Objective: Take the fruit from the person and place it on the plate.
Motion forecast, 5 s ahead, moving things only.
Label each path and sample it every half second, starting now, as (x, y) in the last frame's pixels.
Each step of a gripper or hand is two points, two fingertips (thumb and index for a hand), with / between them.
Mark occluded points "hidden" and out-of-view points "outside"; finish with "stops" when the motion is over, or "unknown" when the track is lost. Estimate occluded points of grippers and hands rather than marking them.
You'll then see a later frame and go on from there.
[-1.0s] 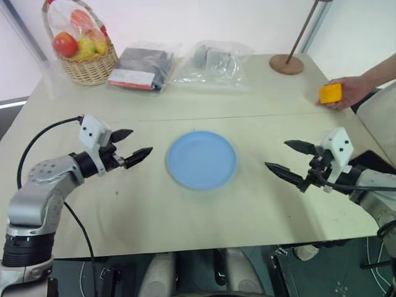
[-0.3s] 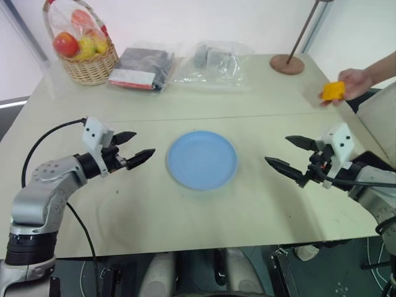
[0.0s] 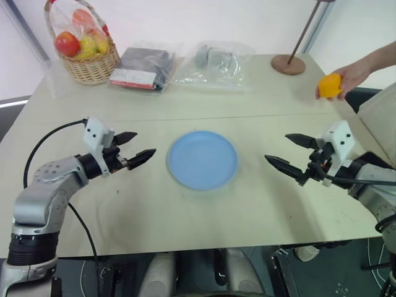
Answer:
yellow bell pepper: (330, 86) (303, 94) (228, 109) (222, 106) (224, 104) (224, 103) (223, 103) (223, 103) (220, 126) (216, 155) (207, 158)
left gripper: (137, 133)/(156, 149) (140, 132)/(158, 148) (140, 128)/(159, 144) (143, 127)/(161, 143) (144, 128)/(162, 144) (144, 127)/(162, 144) (144, 127)/(162, 144) (144, 127)/(162, 144) (146, 132)/(163, 149) (146, 151)/(157, 173) (144, 153)/(155, 176)
right gripper: (285, 135)/(264, 155) (287, 130)/(265, 149) (279, 121)/(255, 134) (246, 121)/(224, 127) (235, 106)/(217, 102) (227, 105)/(211, 104) (225, 107)/(208, 107) (223, 108)/(211, 108) (222, 127)/(211, 134) (220, 153)/(210, 164) (216, 155)/(202, 171)
hand on the left: (334, 74)/(317, 98) (306, 86)/(292, 91) (230, 104)/(212, 104) (224, 102)/(206, 101) (228, 101)/(207, 101) (230, 102)/(207, 101) (231, 102)/(206, 101) (228, 88)/(201, 101) (338, 84)/(337, 90) (327, 83)/(325, 85) (312, 82)/(312, 88)
hand on the right: outside outside outside (365, 176)/(369, 190) (368, 175)/(371, 192) (369, 174)/(372, 194) (368, 172)/(370, 196) (368, 171)/(369, 197) (368, 172)/(373, 196) (368, 172)/(377, 198) (354, 184)/(373, 200)

